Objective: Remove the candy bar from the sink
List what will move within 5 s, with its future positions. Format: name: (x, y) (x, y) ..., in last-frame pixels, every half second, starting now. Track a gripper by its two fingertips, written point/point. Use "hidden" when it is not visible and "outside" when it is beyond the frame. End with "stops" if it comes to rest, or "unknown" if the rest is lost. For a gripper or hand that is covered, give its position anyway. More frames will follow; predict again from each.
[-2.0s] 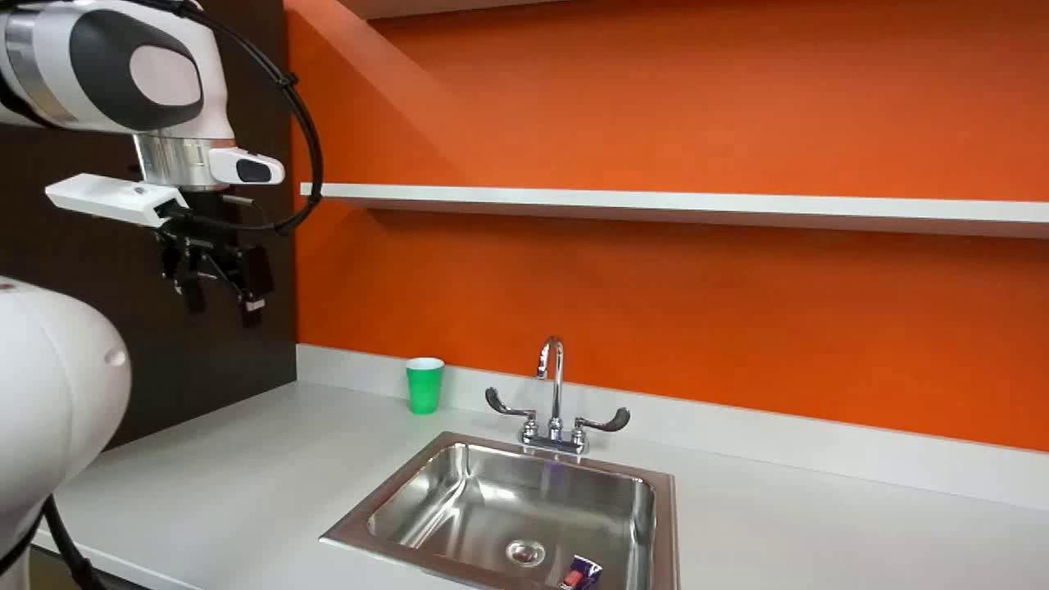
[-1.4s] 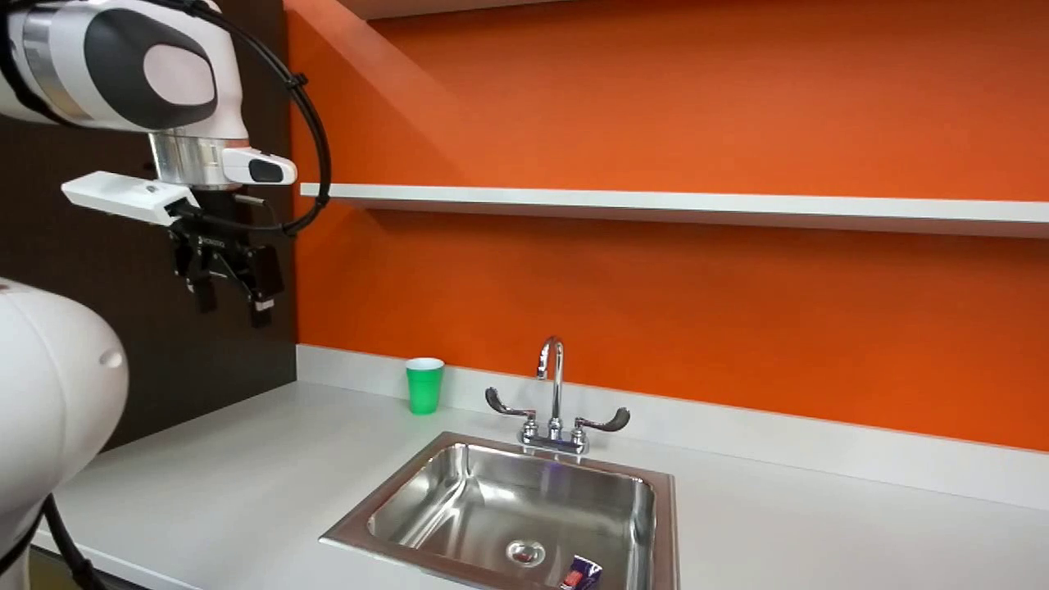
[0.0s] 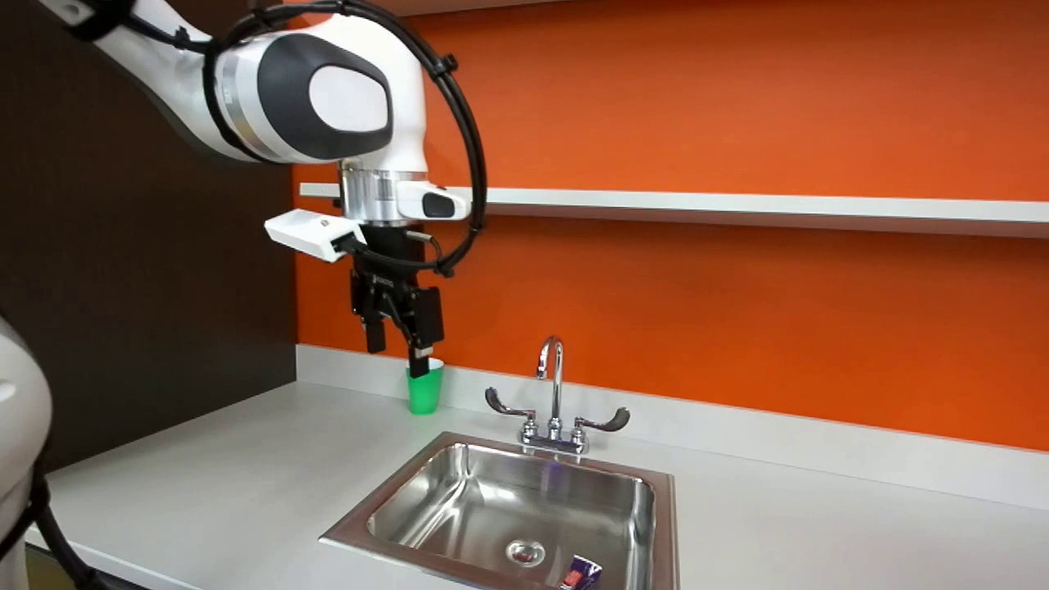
gripper: (422, 373)/(378, 352) (495, 422)/(444, 400) (546, 465)/(493, 444) (566, 505)/(515, 480) (581, 539)/(532, 511) (595, 562)/(546, 533) (598, 574)/(549, 545) (598, 575)/(549, 546) (594, 585)/(545, 555) outside/(541, 577) outside/(553, 576)

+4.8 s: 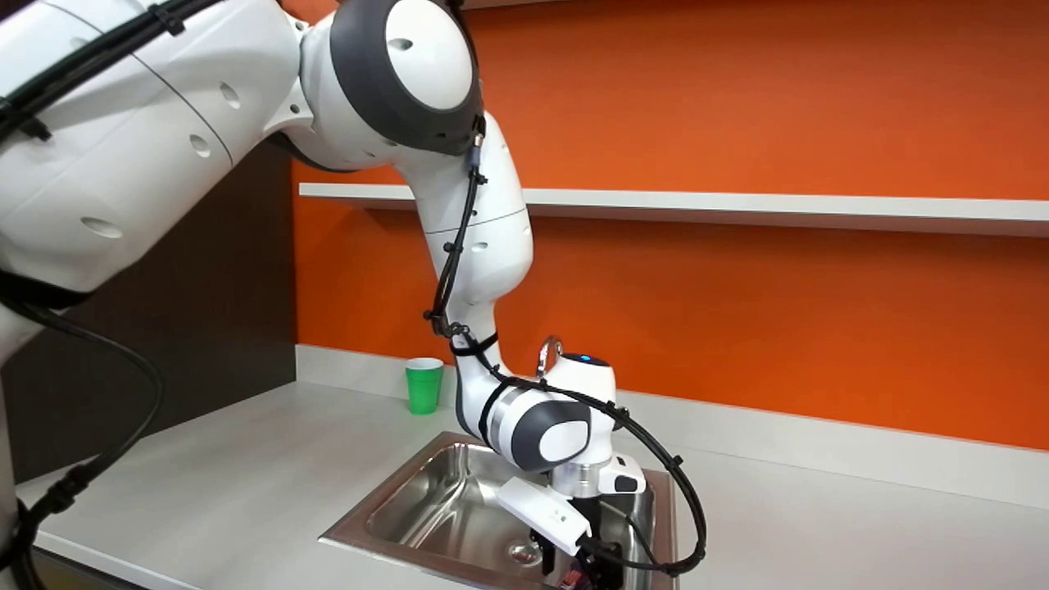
purple candy bar: (575, 583) (575, 583) (575, 583) (575, 583) (575, 583) (575, 586) (568, 572) (559, 534) (532, 507) (490, 487) (437, 468)
gripper: outside/(549, 576) outside/(556, 579) outside/(559, 578) outside/(560, 580) outside outside (589, 577)/(574, 570) (580, 529)/(564, 524) (551, 505)/(535, 502) (511, 485)/(494, 485) (454, 461)/(437, 464)

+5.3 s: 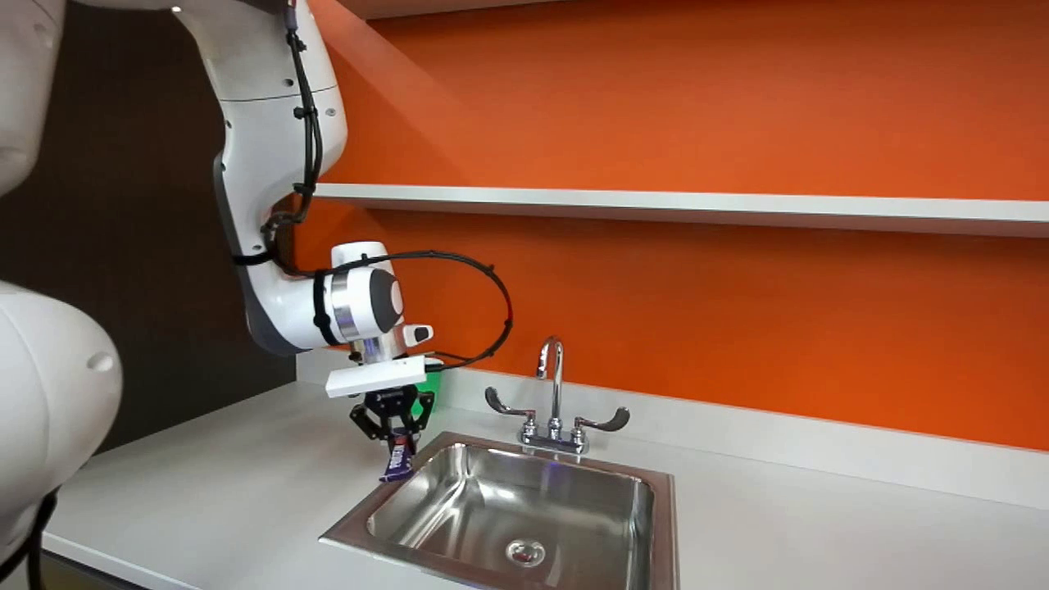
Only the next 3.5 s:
purple candy bar: (398, 456) (376, 463) (354, 471) (333, 479) stops
gripper: (413, 451)/(397, 455) (359, 456)/(342, 460) (346, 466)/(325, 472) (362, 456)/(311, 468) (381, 446)/(329, 449) (396, 448)/(347, 441) (379, 474)/(331, 459) (369, 487)/(320, 470)

